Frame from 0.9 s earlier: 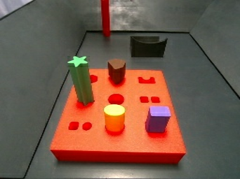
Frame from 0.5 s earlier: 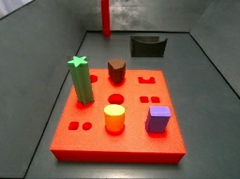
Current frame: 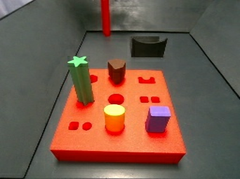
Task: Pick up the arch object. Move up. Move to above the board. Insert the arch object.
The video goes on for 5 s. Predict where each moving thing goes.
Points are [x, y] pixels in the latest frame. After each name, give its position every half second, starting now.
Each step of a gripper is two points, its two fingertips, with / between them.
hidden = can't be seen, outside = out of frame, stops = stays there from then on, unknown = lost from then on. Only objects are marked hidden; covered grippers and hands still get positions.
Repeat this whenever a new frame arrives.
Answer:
red arch peg: [105, 18] [105, 18] [105, 17] [104, 17] [105, 17] [105, 7] [109, 2] hidden [110, 0] stops
gripper: [116, 0]/[96, 1] [114, 8]/[96, 9] [110, 9]/[102, 9] [109, 8]/[101, 9] [109, 8]/[101, 9] outside outside outside outside outside outside

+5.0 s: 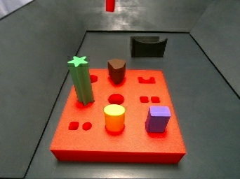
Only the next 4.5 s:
red arch peg: [110, 2] [110, 4] [111, 7] [118, 6] [120, 6] [120, 6] [126, 11] [141, 24] [152, 39] [152, 48]
gripper: outside outside outside outside outside outside outside [151, 10]/[145, 3] [161, 33]/[156, 25] [155, 43]/[152, 35]

